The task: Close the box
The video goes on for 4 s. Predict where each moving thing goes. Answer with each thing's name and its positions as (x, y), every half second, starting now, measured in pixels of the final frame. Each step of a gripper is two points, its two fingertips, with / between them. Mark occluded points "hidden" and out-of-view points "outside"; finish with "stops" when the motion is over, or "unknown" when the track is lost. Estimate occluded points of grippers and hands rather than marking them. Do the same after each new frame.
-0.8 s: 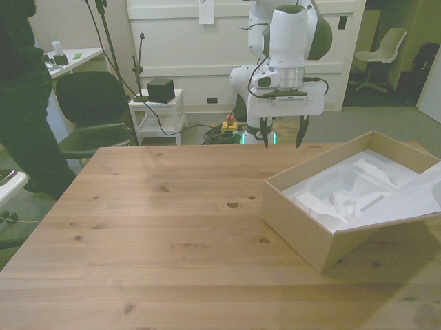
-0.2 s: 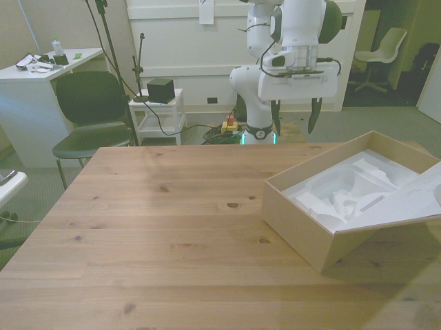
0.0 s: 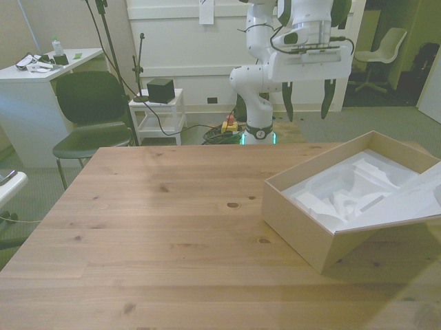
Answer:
robot gripper: (291, 122)/(323, 119) (328, 105)/(359, 101) (360, 87)/(392, 85) (389, 72)/(421, 73) (414, 77)/(439, 79) (433, 110)/(440, 113) outside outside outside

